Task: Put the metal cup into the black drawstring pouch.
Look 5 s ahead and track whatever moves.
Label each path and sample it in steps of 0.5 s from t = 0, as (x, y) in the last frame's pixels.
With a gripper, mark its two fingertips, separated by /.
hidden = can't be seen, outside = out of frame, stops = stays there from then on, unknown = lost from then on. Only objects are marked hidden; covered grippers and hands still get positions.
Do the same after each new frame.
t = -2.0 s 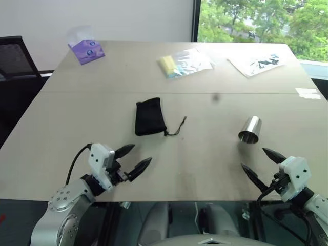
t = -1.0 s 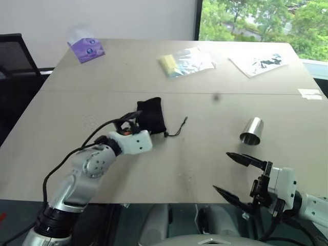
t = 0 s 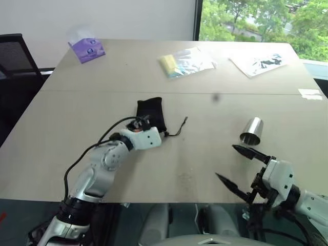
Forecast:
black drawstring pouch: (151, 117) (157, 111) (170, 112) (183, 112) (186, 110) (190, 108) (184, 100) (180, 95) (177, 105) (173, 100) (172, 99)
metal cup: (252, 131) (254, 131) (240, 129) (221, 126) (209, 123) (197, 121) (190, 110) (186, 102) (183, 114) (180, 109) (180, 111)
left gripper: (150, 115)/(155, 128) (155, 108)/(158, 113) (172, 109)/(174, 113) (189, 112)/(190, 115) (195, 112)/(196, 116) (201, 113)/(201, 116) (199, 105)/(200, 109) (195, 101)/(196, 105) (191, 100)/(192, 104) (183, 94)/(184, 97) (186, 98)/(187, 100)
right gripper: (215, 173)/(232, 145) (256, 136)/(281, 118) (243, 133)/(256, 120) (225, 128)/(228, 117) (210, 127)/(214, 118) (196, 127)/(201, 119) (188, 114)/(193, 108) (183, 106)/(189, 101) (183, 120)/(188, 113) (189, 121)/(206, 106) (181, 116)/(189, 109)

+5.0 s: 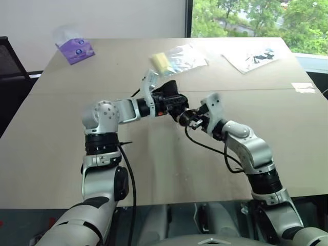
black drawstring pouch: (172, 99) (170, 94) (176, 93) (176, 97) (175, 96) (175, 112) (175, 108) (175, 106) (175, 106) (181, 106) (187, 106)
metal cup: (180, 111) (177, 105) hidden hidden hidden hidden (177, 109) (177, 107) (177, 107) (182, 108) (188, 109)
left gripper: (186, 98)/(187, 100) (187, 97)/(188, 100) (187, 105)/(190, 108) (194, 93)/(196, 95) (199, 96)/(201, 99) (188, 98)/(190, 100) (180, 92)/(182, 94) (179, 89)/(181, 91) (179, 89)/(181, 92) (185, 90)/(188, 93) (191, 91)/(194, 94)
right gripper: (181, 116)/(189, 109) (179, 112)/(186, 105) (186, 109)/(189, 105) (184, 108)/(188, 105) (183, 109)/(187, 105) (183, 120)/(189, 113) (193, 128)/(209, 114) (181, 118)/(196, 107) (187, 120)/(194, 114) (196, 95)/(201, 90) (206, 69)/(208, 67)

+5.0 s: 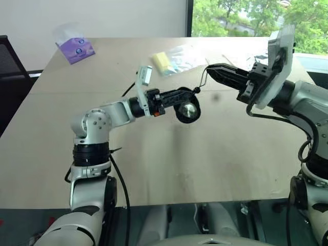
black drawstring pouch: (187, 106) (205, 111) (194, 108) (206, 121) (209, 125) (278, 92) (228, 93) (197, 108) (211, 109) (206, 118) (205, 118)
left gripper: (191, 91)/(194, 94) (194, 98)/(200, 107) (200, 75)/(210, 90) (211, 64)/(222, 83) (224, 75)/(226, 78) (195, 121)/(196, 122) (212, 75)/(217, 81) (228, 55)/(235, 61) (228, 78)/(230, 80) (208, 94)/(210, 97) (184, 86)/(191, 90)
right gripper: (206, 69)/(208, 67) (217, 23)/(219, 19) (221, 14)/(223, 11) (216, 31)/(218, 28) (217, 31)/(219, 27) outside outside outside outside outside (244, 63)/(245, 61)

